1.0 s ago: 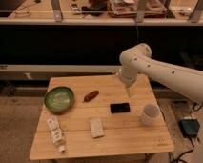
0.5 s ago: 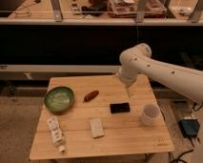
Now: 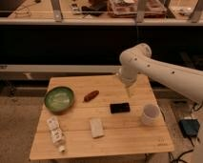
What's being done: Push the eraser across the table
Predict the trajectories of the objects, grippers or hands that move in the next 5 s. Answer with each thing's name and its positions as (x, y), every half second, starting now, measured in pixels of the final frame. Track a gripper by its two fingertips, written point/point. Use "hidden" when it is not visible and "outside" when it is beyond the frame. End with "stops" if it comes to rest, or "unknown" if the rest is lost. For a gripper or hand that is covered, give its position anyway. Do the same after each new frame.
robot's right gripper: (128, 95)/(113, 79) (128, 95)/(113, 79) (128, 95)/(114, 79) (128, 97)/(120, 86) (129, 98)/(128, 97) (129, 99)/(128, 98) (132, 105)/(131, 104) (132, 104)/(131, 103) (133, 105)/(132, 104) (131, 106)/(130, 105) (128, 105)/(127, 103)

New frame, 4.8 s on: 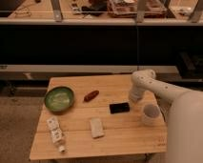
black eraser: (120, 108) (115, 109) (111, 111) (107, 112) (103, 113) (99, 114) (95, 116) (90, 118) (86, 121) (80, 125) (76, 129)
white rectangular sponge: (97, 128) (97, 128) (97, 128) (95, 129) (94, 130) (92, 131) (90, 133) (88, 134) (87, 135) (86, 137) (84, 138)
robot's right gripper: (130, 105)/(129, 104) (125, 106)/(124, 104) (121, 107)/(120, 106) (117, 109)/(116, 108) (113, 109)/(112, 108) (110, 110)/(109, 108) (105, 111)/(104, 110) (101, 112)/(100, 111) (97, 114)/(95, 113) (91, 117)/(90, 116) (86, 121)/(84, 120)

